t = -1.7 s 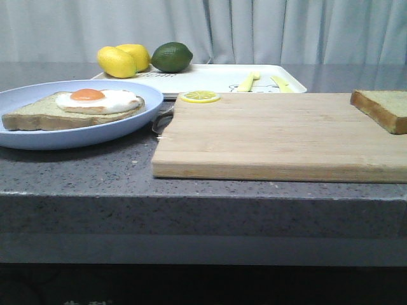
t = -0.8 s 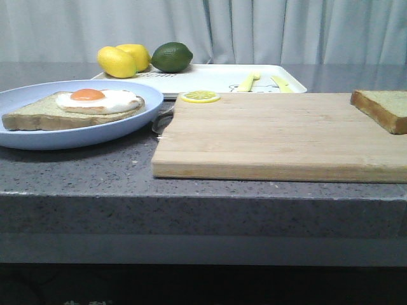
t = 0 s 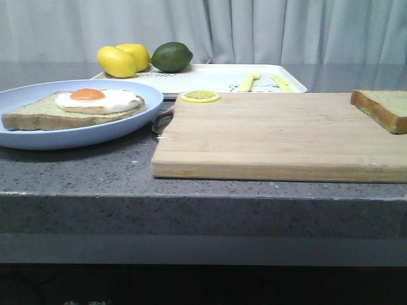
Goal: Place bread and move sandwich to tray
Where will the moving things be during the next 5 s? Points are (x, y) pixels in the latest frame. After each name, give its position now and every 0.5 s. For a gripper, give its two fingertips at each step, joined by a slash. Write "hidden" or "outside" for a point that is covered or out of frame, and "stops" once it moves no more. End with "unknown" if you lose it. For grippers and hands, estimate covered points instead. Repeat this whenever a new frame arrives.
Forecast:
plain bread slice: (396, 111) (396, 111) (396, 111) (396, 111) (396, 111) (396, 111) (393, 101) (390, 85) (286, 9) (119, 39) (64, 84)
right gripper: outside outside outside outside outside outside outside outside outside (109, 24)/(121, 32) (110, 56)/(124, 68)

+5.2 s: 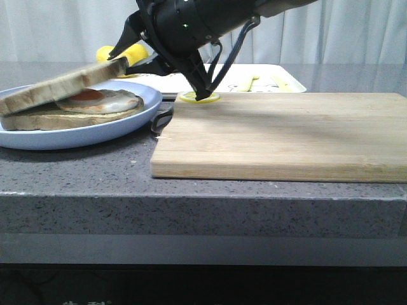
light blue plate: (70, 116) (70, 116) (70, 116) (70, 116) (70, 116) (70, 116) (70, 116) (70, 116) (69, 115) (66, 114) (61, 111)
bread slice with fried egg: (75, 111) (75, 111) (75, 111) (75, 111) (75, 111) (75, 111) (75, 111) (75, 111) (74, 111) (71, 111) (65, 108)
right gripper: (108, 58)/(124, 72) (131, 29)/(154, 50) outside outside outside outside outside outside outside outside outside

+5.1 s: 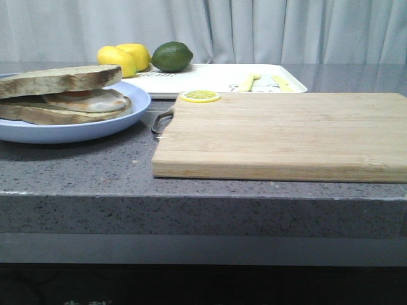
plain bread slice: (54, 81) (90, 37) (143, 31) (174, 53) (180, 56) stops
light blue plate: (58, 109) (94, 63) (146, 53) (177, 71) (182, 74) stops
bread slice with fried egg: (62, 107) (98, 60) (149, 48) (180, 68) (185, 71) stops
left gripper: outside outside (95, 48)/(85, 52) (131, 68)/(120, 72) (139, 63)/(124, 75) (134, 50)/(124, 58) outside outside outside outside outside

